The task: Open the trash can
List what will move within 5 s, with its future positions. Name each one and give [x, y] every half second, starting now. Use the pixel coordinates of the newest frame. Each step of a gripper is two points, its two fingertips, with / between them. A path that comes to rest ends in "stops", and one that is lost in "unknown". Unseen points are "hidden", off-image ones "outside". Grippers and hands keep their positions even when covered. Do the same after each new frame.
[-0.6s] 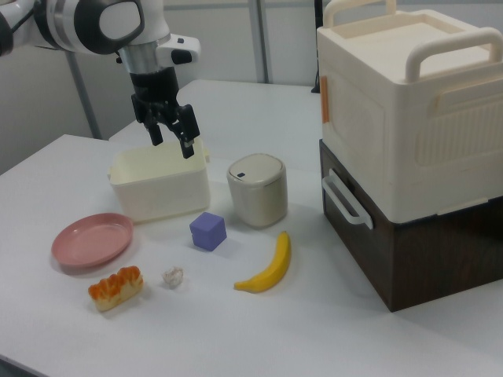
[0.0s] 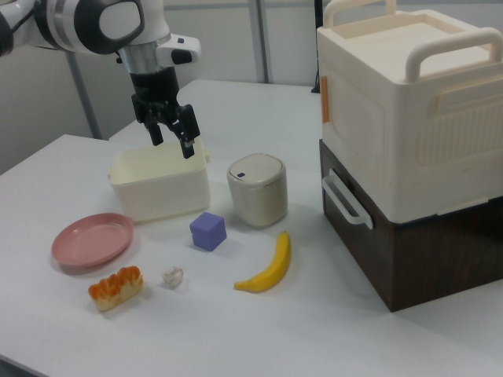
gripper: [189, 156]/[160, 144] [189, 155]/[160, 144] [189, 155]/[160, 144] [190, 155]/[160, 144] [189, 156]/[160, 146] [187, 158]/[157, 148] [184, 161]/[164, 154] [186, 161]/[186, 161] [230, 148]/[229, 148] [245, 161]/[245, 161] [246, 167]/[246, 167]

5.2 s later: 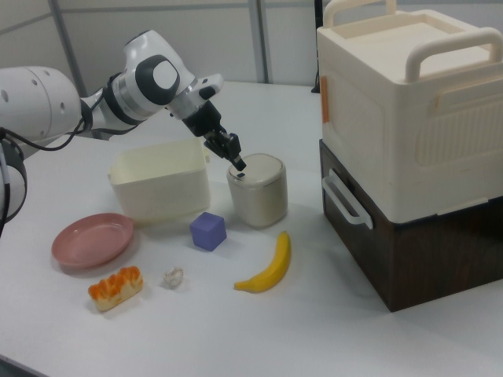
gripper: [243, 169]/[243, 169] [243, 169]/[243, 169] [245, 170]/[245, 170] [247, 173]/[247, 173] [250, 173]/[250, 173] [248, 173]/[248, 173] [250, 167]/[250, 167] [254, 150]/[254, 150] [262, 142]/[262, 141] [240, 140]/[240, 140] [223, 144]/[212, 141]

